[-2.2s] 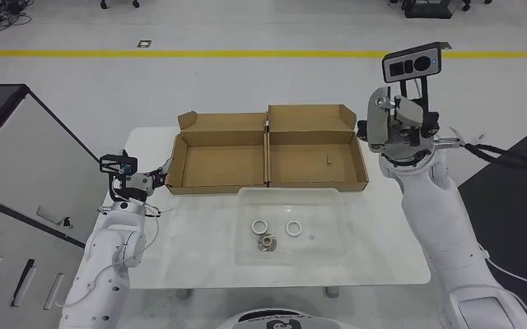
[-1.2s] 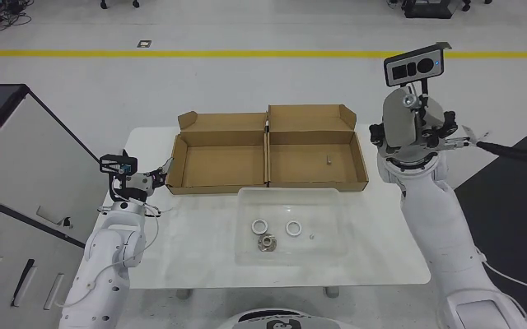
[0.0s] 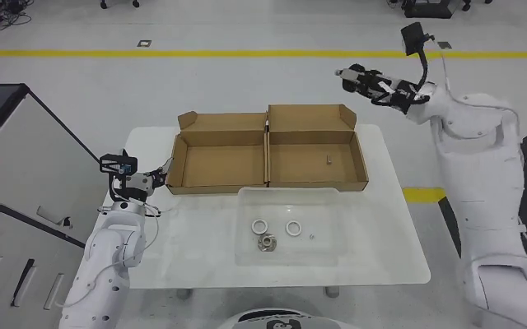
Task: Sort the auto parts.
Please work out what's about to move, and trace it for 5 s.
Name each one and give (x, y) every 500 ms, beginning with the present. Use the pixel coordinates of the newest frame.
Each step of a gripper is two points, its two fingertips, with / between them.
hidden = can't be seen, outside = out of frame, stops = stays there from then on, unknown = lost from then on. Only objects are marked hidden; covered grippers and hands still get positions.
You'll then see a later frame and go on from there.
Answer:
small metal bolt: (340, 73) (326, 107) (319, 142) (316, 161) (313, 167) (307, 169) (304, 169) (302, 169) (302, 169) hidden (302, 169)
robot's right gripper: (341, 76)/(341, 76) (326, 111)/(326, 111) (319, 144)/(320, 144) (320, 163)/(320, 163) (314, 164)/(327, 164) (312, 135)/(335, 132) (313, 141)/(345, 123) (313, 163)/(342, 135) (313, 184)/(340, 147) (304, 219)/(321, 175) (307, 236)/(320, 190)

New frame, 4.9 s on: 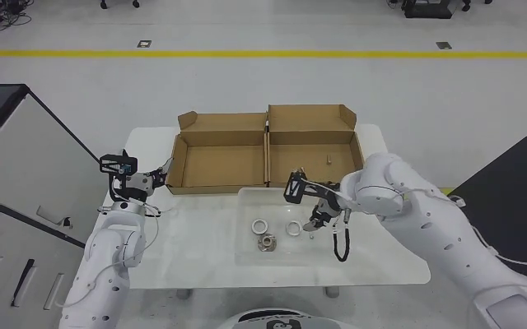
short silver bolt: (312, 237) hidden hidden hidden hidden (312, 236) (310, 235) (304, 217) (298, 199) (295, 183) (304, 175)
robot's right gripper: (306, 232)/(319, 187) (309, 241)/(319, 195) (310, 246)/(319, 199) (311, 245)/(317, 211) (315, 244)/(318, 223) (313, 241)/(316, 227) (313, 233)/(313, 233) (309, 226)/(309, 226) (298, 212)/(298, 211) (292, 180)/(292, 180) (296, 153)/(295, 154)

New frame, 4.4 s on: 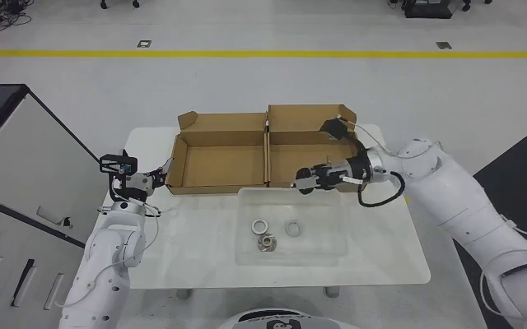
short silver bolt: (293, 185) (303, 176) (312, 168) (346, 182) (398, 182) (357, 185) (324, 182) (337, 167) (350, 152) (378, 139) (373, 129)
robot's right gripper: (294, 185)/(294, 185) (296, 155)/(296, 155) (303, 163)/(302, 163) (327, 185)/(326, 185) (400, 185)/(398, 185) (322, 184)/(321, 184) (340, 185)/(339, 186) (385, 156)/(384, 157) (327, 154)/(325, 154) (373, 144)/(371, 145) (371, 144)/(370, 145)

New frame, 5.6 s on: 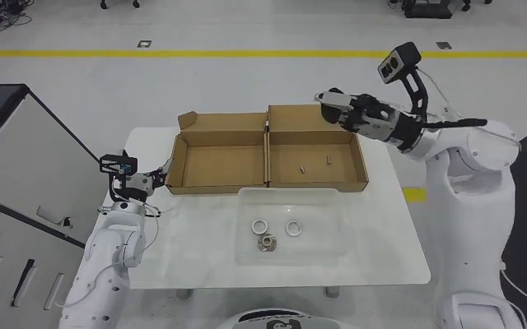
short silver bolt: (319, 97) (311, 116) (311, 133) (309, 144) (311, 148) (314, 155) (317, 162) stops
robot's right gripper: (317, 102)/(317, 102) (313, 119)/(314, 119) (313, 141)/(313, 141) (310, 149)/(311, 149) (316, 152)/(317, 152) (323, 158)/(324, 158) (320, 163)/(324, 164) (296, 148)/(332, 157) (282, 140)/(319, 145) (318, 158)/(338, 164) (367, 180)/(359, 180)

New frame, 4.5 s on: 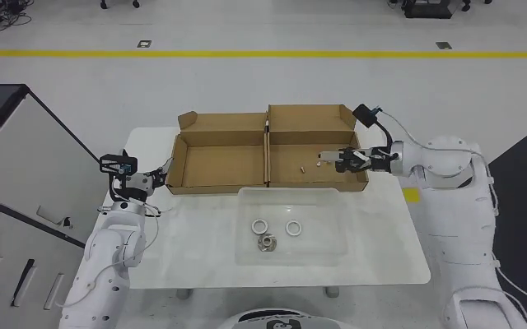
robot's left gripper: (121, 153)/(174, 160) (121, 153)/(174, 160) (121, 153)/(174, 160) (159, 148)/(208, 176) (225, 169)/(254, 216) (256, 175)/(281, 225) (256, 176)/(281, 225) (284, 186)/(299, 237) (289, 206)/(295, 229) (290, 211)/(294, 230) (289, 214)/(293, 230)
robot's right gripper: (318, 158)/(338, 164) (367, 180)/(359, 180) (373, 181)/(360, 181) stops

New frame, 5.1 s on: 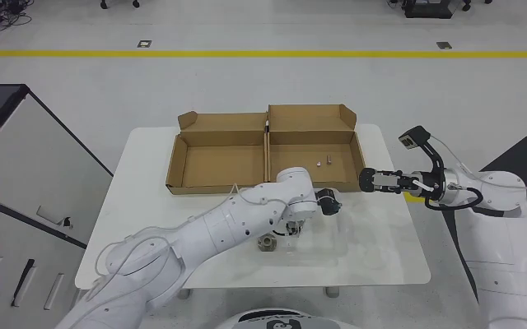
white ring: (293, 228) (293, 228) (293, 228) (297, 225) (301, 223) (298, 216) (294, 209) (291, 202) (291, 198) (284, 165) (240, 134)
robot's left gripper: (290, 214)/(293, 230) (290, 213)/(294, 231) (289, 212)/(294, 230) (290, 219)/(291, 225) (299, 215)/(299, 215) (298, 214)/(298, 215) (287, 203)/(288, 203) (292, 197)/(292, 198) (297, 201)/(297, 202) (302, 160)/(302, 160) (258, 137)/(257, 137)

